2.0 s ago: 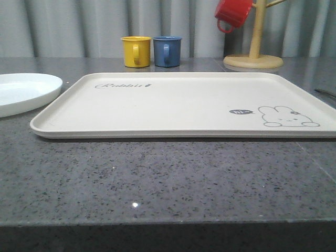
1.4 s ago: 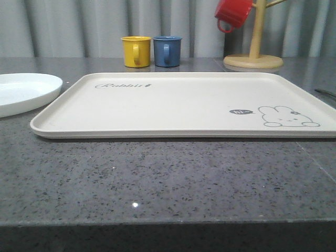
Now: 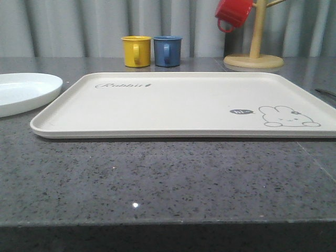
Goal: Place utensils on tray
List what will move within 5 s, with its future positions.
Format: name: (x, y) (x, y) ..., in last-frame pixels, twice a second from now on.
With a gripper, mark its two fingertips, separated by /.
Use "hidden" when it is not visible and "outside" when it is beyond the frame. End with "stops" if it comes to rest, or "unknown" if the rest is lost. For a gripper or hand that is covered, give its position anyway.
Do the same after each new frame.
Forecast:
white plate: (6, 94) (6, 94) (6, 94) (5, 94) (2, 94) (12, 86) (68, 50) (135, 84) (139, 103) stops
robot's left gripper: outside outside outside outside outside outside (29, 39)/(30, 38) (95, 76)/(96, 76) (82, 73)/(100, 68) outside outside

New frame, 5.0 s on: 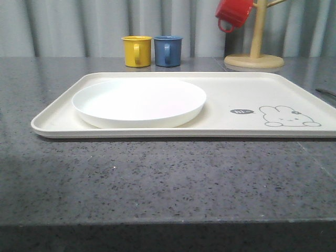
metal fork: (330, 94) (330, 94) (330, 94) (329, 94) (328, 89) (326, 71) (248, 89) (231, 96) (231, 101) stops
robot's right gripper: outside outside outside outside outside (335, 67)/outside (246, 80)/(250, 80) (231, 84)/(236, 84) (226, 89)/(236, 89) (258, 55)/(278, 52) outside

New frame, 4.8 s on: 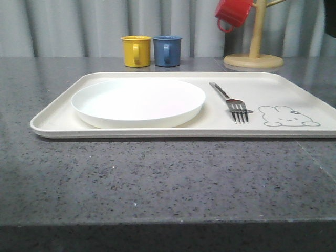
metal chopsticks: hidden hidden hidden hidden (316, 81) (262, 78) (257, 103) (254, 104) stops
robot's right gripper: outside outside outside outside outside (258, 72)/(266, 74) (253, 91)/(270, 96) (317, 19)/outside outside outside outside

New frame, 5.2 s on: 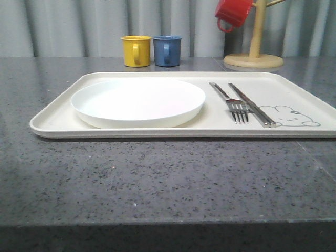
robot's right gripper: outside (300, 86)/(304, 87) (289, 92)/(310, 97) outside outside outside outside outside outside outside outside

